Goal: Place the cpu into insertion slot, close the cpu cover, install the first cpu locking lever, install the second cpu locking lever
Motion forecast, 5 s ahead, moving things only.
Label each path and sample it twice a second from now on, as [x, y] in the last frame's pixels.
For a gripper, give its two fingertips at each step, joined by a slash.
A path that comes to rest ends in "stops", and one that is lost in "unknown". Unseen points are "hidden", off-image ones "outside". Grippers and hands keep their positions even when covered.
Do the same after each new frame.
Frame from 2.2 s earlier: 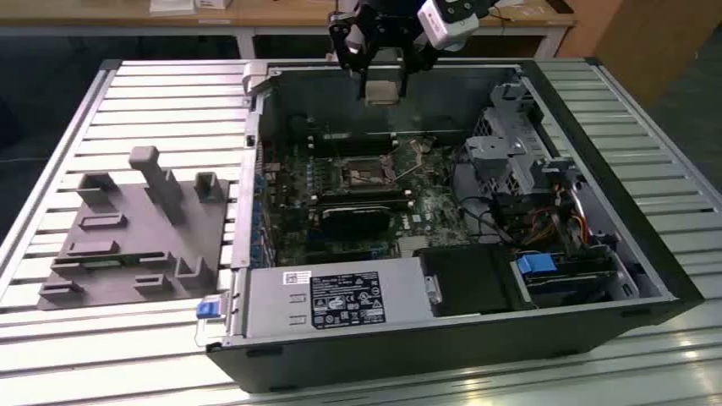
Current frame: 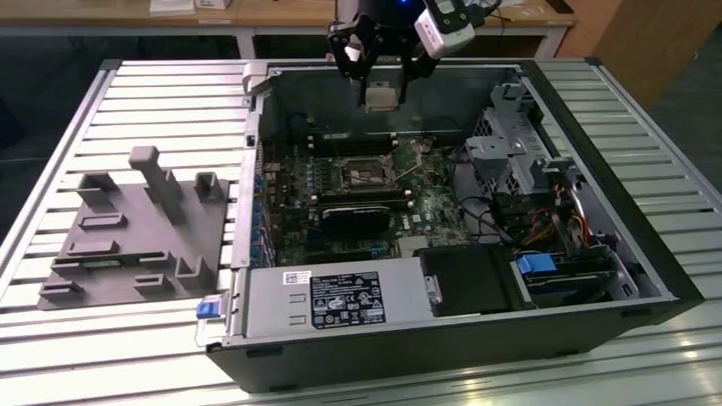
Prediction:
silver cpu chip: [381, 98] [380, 104] [380, 109] [379, 115] [378, 121] [376, 125] [375, 130] [375, 134] [375, 139] stops
gripper: [397, 107]/[365, 107] [396, 111]/[365, 112] [395, 116]/[364, 117] [394, 121]/[364, 122] [392, 126]/[362, 127] [391, 131]/[362, 131] [390, 135]/[361, 136] [390, 138]/[361, 139] [389, 143]/[360, 144] [388, 148]/[360, 148] [389, 151]/[360, 150]

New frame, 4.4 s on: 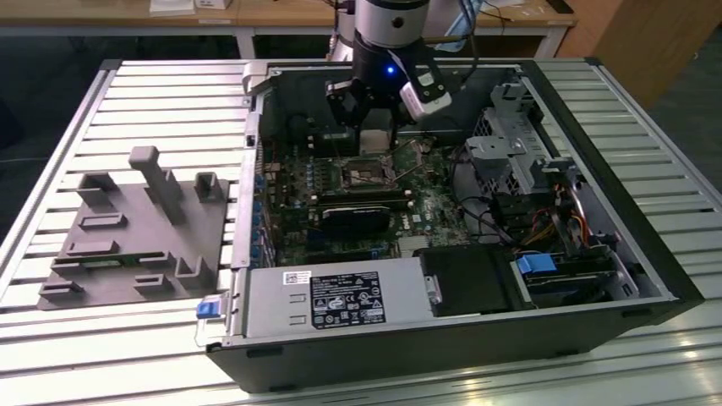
gripper: [388, 147]/[360, 147] [388, 150]/[360, 150] [389, 153]/[361, 151] [390, 154]/[362, 151] [390, 156]/[363, 151] [391, 157]/[364, 150] [391, 159]/[365, 150] stops

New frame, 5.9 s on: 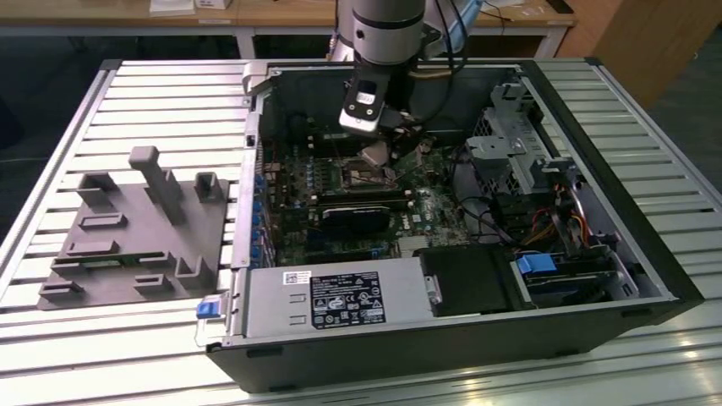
gripper: [391, 167]/[372, 151] [391, 169]/[374, 151] [390, 171]/[375, 152] [389, 173]/[377, 153] [388, 174]/[378, 154] [387, 176]/[379, 156] [386, 177]/[379, 156] [383, 177]/[377, 156] [380, 178]/[375, 158] stops

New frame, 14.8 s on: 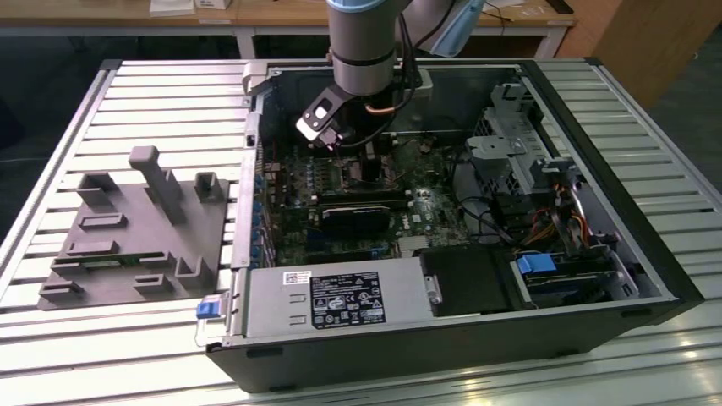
gripper: [369, 187]/[366, 164] [369, 184]/[366, 162] [369, 183]/[366, 161] [369, 182]/[366, 162] [369, 178]/[367, 167] [368, 174]/[368, 171] [368, 172]/[368, 172] [368, 171]/[368, 171] [368, 166]/[368, 166] [369, 161]/[369, 161] [370, 156]/[370, 156]

